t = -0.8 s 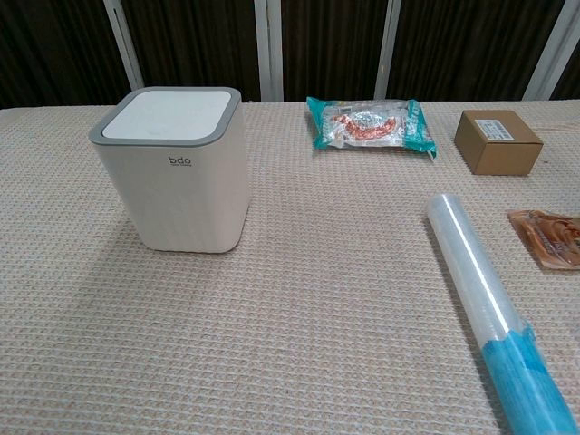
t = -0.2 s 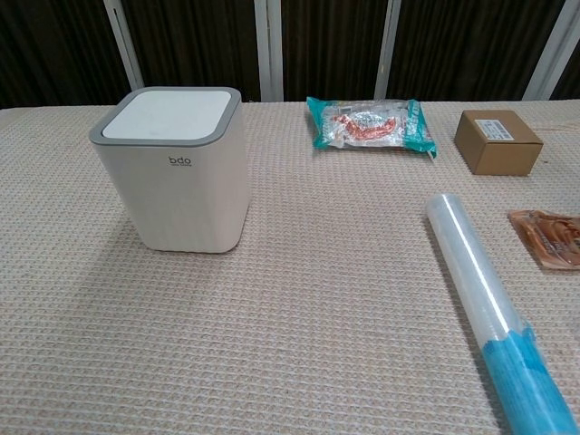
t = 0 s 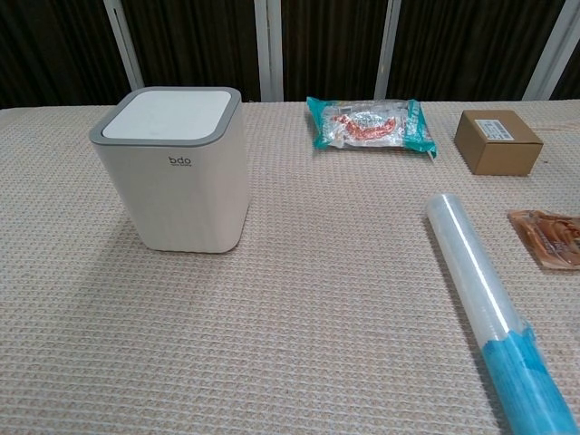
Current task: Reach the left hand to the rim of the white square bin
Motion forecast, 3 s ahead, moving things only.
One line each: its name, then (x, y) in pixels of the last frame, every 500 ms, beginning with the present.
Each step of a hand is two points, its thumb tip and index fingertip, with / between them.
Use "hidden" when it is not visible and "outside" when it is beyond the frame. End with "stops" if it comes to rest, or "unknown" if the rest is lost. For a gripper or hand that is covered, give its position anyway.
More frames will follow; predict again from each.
white bin lid: (169, 114) (169, 114) (169, 114) (169, 114) (170, 115) (169, 111) (172, 82)
left robot hand: outside outside (17, 108)/(79, 82) (69, 134)/(125, 112) (97, 154)/(149, 130) (96, 149)/(146, 123) outside

